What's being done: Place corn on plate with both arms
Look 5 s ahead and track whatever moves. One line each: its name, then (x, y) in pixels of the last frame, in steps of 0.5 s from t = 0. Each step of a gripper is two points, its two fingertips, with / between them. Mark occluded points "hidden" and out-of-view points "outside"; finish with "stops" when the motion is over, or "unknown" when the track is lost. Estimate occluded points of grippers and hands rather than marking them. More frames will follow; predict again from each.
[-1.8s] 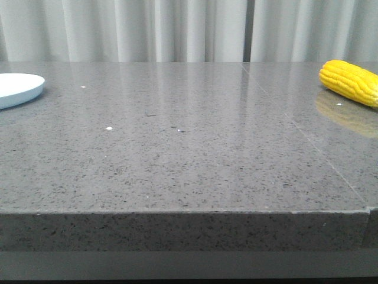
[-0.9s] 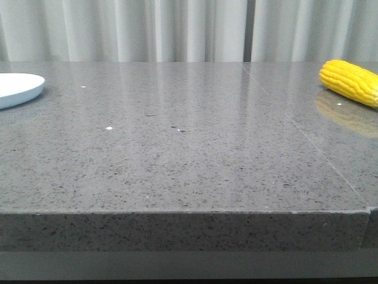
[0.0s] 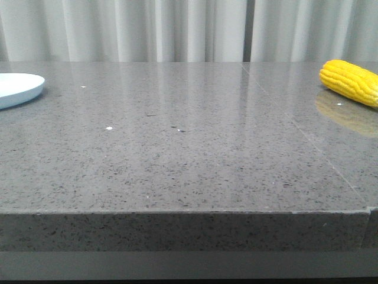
light blue plate: (18, 90) (18, 90) (18, 90) (18, 90) (18, 90) (18, 90) (18, 90) (18, 90) (23, 79) (55, 49) (116, 41)

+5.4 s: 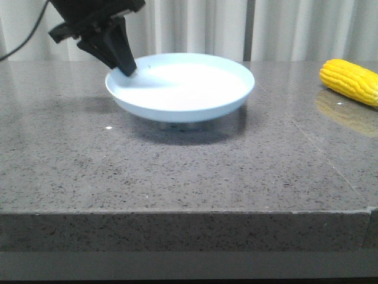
light blue plate: (180, 87) (181, 113) stops
robot's left gripper: (129, 49)/(130, 49) (125, 71)/(143, 66) (85, 13)/(114, 12) outside outside outside outside stops
robot's right gripper: outside outside outside outside outside outside outside outside outside outside (346, 65)/outside

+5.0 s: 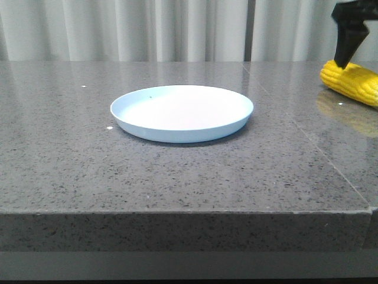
yellow corn cob: (351, 83) (353, 83) (345, 63) (280, 17) (222, 43) (189, 80) (188, 94) stops
robot's right gripper: (346, 65)/outside (336, 87)/(375, 86) (336, 79)/(362, 81) (250, 14)/(276, 18) (199, 46)/(228, 52) (171, 89)/(201, 96) (168, 55)/(212, 63) outside outside outside outside

